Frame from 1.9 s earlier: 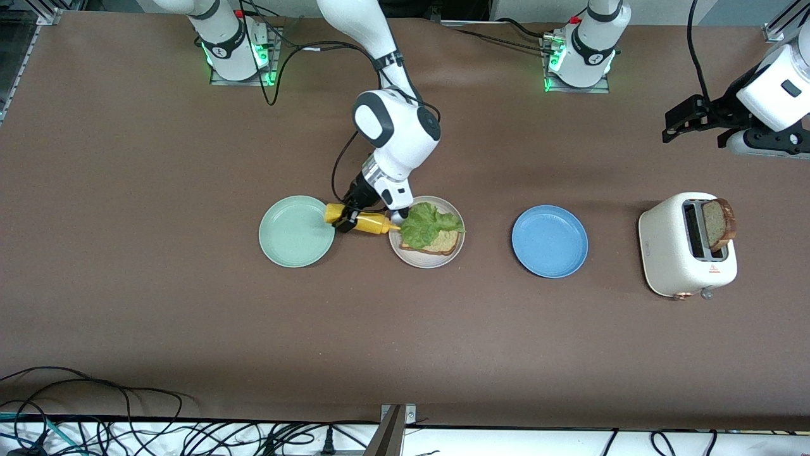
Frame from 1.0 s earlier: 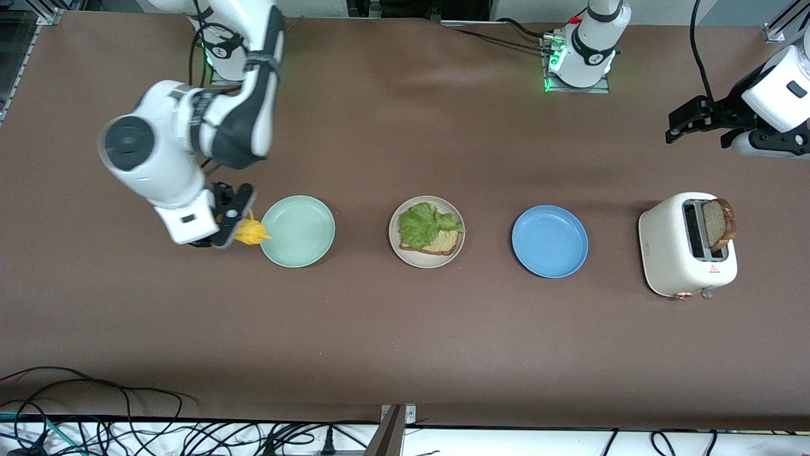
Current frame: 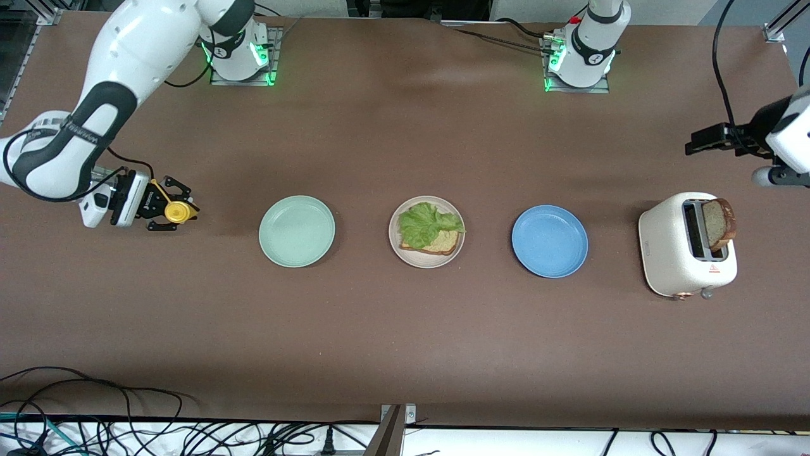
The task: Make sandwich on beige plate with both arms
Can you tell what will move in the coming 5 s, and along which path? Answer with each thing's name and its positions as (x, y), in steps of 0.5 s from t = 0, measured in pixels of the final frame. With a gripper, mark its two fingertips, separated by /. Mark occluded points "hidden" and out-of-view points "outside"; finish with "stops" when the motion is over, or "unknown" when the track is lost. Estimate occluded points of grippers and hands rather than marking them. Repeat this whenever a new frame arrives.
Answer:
yellow mustard bottle: (177, 212) (191, 212) (198, 211) stops
slice of bread: (715, 224) (715, 224) (715, 224) (714, 224) (720, 223) (728, 217) (708, 204) (566, 191) (486, 196) (435, 204) (432, 213)
robot's left gripper: (688, 149)/(734, 150) (702, 187)/(747, 188) (706, 216)/(745, 220) (707, 218)/(729, 220) (729, 216)/(734, 216) (740, 205)/(744, 205) (720, 191)/(724, 192) (575, 181)/(579, 182) (479, 170)/(481, 171) (450, 204)/(451, 204) (449, 212)/(449, 213)
robot's right gripper: (198, 218)/(201, 210) (211, 222)/(214, 214) (220, 222)/(222, 214) (222, 221)/(224, 213) (217, 229)/(224, 203) (203, 230)/(212, 199) (168, 224)/(174, 193) (110, 224)/(113, 190) (84, 223)/(87, 193) (51, 217)/(63, 195) (69, 204)/(98, 197)

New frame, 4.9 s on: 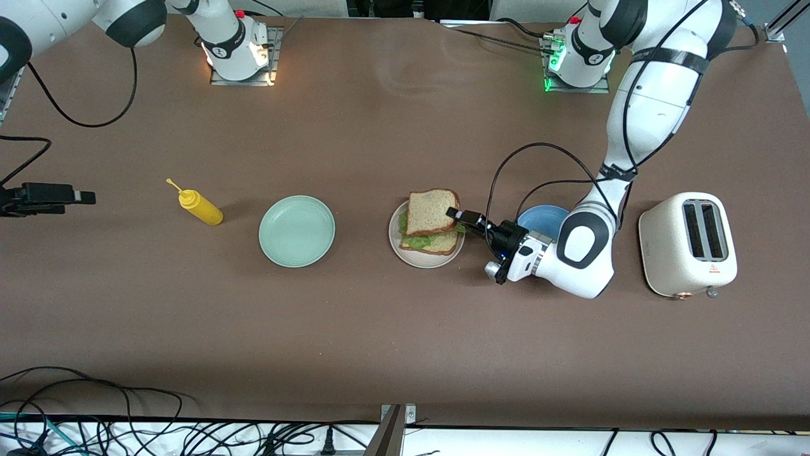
slice of bread: (432, 212) (433, 218) (434, 225) stops
robot's left gripper: (449, 210)/(449, 211) (448, 216)/(450, 220) (465, 222)/(470, 238) (478, 222)/(491, 239) (508, 214)/(536, 230) (550, 204)/(590, 218) (604, 173)/(652, 183) (615, 153)/(662, 160) (660, 153)/(714, 157) (668, 155)/(722, 157) (667, 156)/(720, 156)

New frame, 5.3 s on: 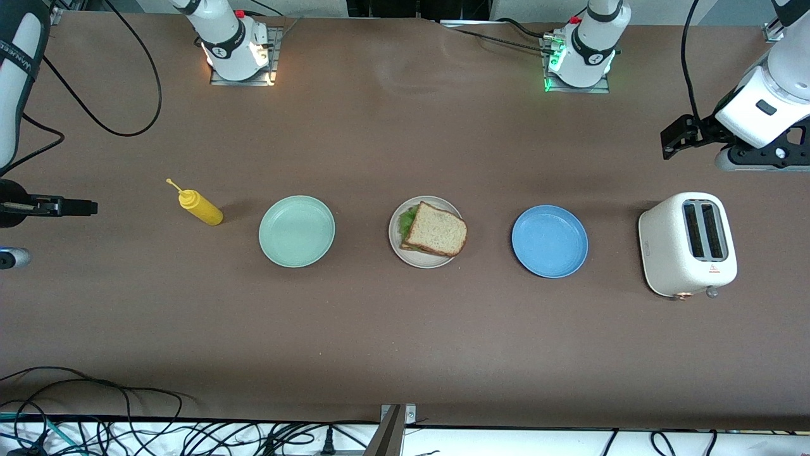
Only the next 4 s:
robot's right gripper: (50, 202)/(96, 205) (48, 205)/(95, 208) (58, 193)/(107, 194) (69, 175)/(118, 176) (69, 178)/(117, 178) (74, 188)/(122, 188) stops

